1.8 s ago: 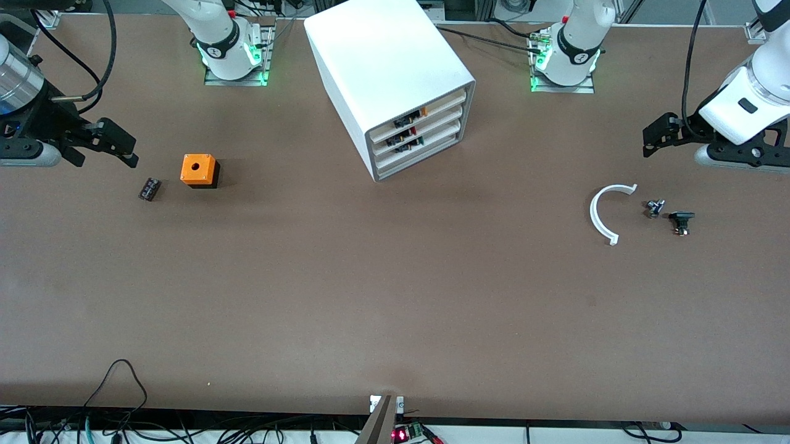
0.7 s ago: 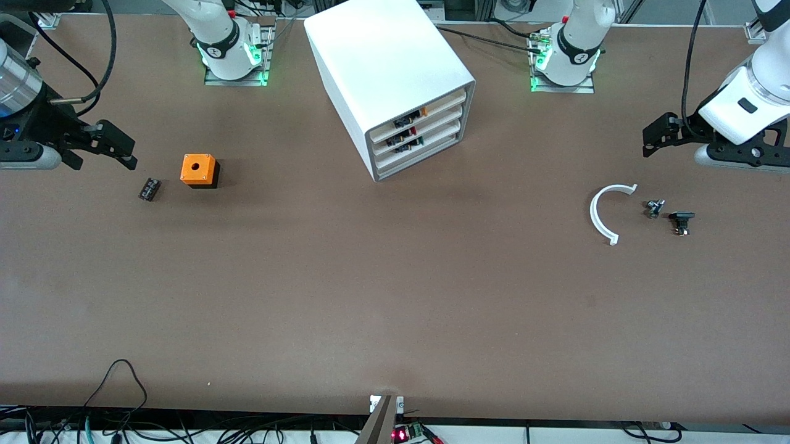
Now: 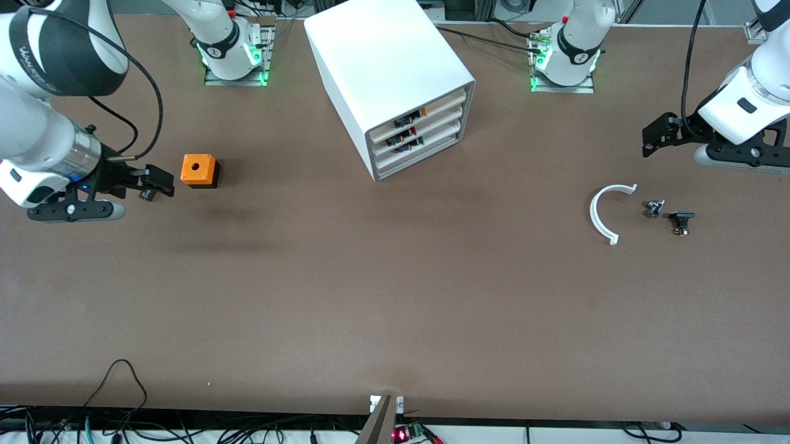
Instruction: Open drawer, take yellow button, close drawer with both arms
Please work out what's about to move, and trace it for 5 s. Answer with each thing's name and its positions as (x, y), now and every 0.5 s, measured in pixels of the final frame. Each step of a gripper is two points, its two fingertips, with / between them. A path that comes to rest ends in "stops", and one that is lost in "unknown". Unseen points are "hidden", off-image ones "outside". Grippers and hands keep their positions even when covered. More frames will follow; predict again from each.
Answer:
white top drawer: (406, 96) (406, 96) (406, 96) (406, 96) (406, 96) (406, 96) (406, 96) (406, 96) (406, 96) (414, 107) (428, 127)
yellow button with black body: (410, 118) (410, 118) (410, 118) (410, 118) (410, 118) (410, 118) (410, 118) (410, 118) (410, 118) (420, 130) (436, 153)
robot's left gripper: (645, 153)/(695, 157) (634, 151)/(683, 156) (632, 150)/(681, 156) (592, 142)/(635, 152) (520, 122)/(549, 140) (478, 121)/(492, 142) (455, 110)/(462, 128) (441, 103)/(446, 119) (435, 103)/(437, 110) (437, 108)/(438, 112) (472, 156)/(473, 159)
robot's right gripper: (125, 194)/(170, 192) (155, 205)/(198, 202) (184, 217)/(226, 215) (194, 227)/(237, 227) (214, 234)/(256, 235) (235, 235)/(277, 241) (262, 226)/(300, 239) (290, 218)/(324, 237) (298, 222)/(330, 245) (317, 217)/(346, 244) (341, 204)/(368, 232)

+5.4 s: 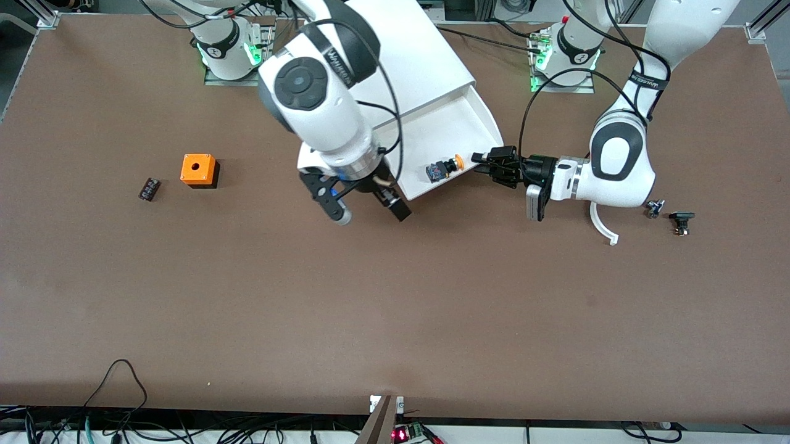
white top drawer: (437, 141) (437, 141) (437, 141) (437, 141) (437, 141) (437, 141) (437, 141) (437, 141) (435, 137) (426, 124) (419, 114)
yellow button with black body: (444, 168) (444, 168) (444, 168) (444, 168) (444, 164) (428, 165) (369, 191) (287, 227) (226, 258) (220, 271) (220, 275)
robot's left gripper: (472, 158)/(474, 167) (492, 149)/(506, 169) (531, 139)/(559, 155) (565, 134)/(602, 149) (609, 144)/(655, 155) (628, 159)/(678, 166) (562, 206)/(605, 195) (489, 216)/(525, 202) (454, 201)/(486, 187) (436, 176)/(468, 163) (422, 154)/(454, 143)
robot's right gripper: (377, 187)/(402, 216) (417, 164)/(440, 192) (426, 158)/(447, 186) (429, 161)/(447, 183) (433, 167)/(442, 179) (419, 163)/(431, 174) (351, 198)/(366, 206) (262, 240)/(279, 243) (210, 271)/(226, 271) (210, 280)/(225, 279) (211, 285)/(225, 283)

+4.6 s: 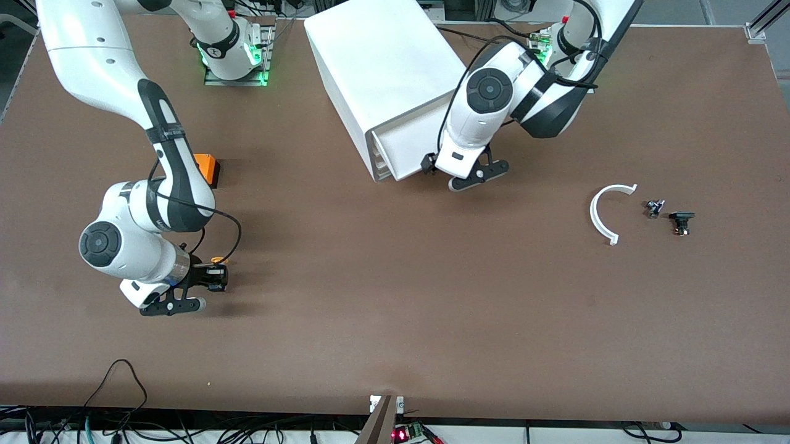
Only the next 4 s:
white top drawer: (425, 122) (417, 112) (410, 102) (407, 97) stops
robot's left gripper: (433, 171)/(466, 158) (419, 151)/(452, 140) (411, 139)/(445, 129) (409, 132)/(442, 123) (424, 136)/(458, 126) (491, 164)/(532, 159) (592, 181)/(641, 184) (650, 168)/(703, 173) (642, 161)/(694, 167)
robot's right gripper: (209, 282)/(223, 281) (212, 284)/(226, 282) (202, 287)/(231, 284) (174, 283)/(212, 278) (140, 246)/(182, 243) (100, 188)/(148, 185) (106, 170)/(152, 168) (100, 161)/(147, 161) (99, 160)/(146, 159)

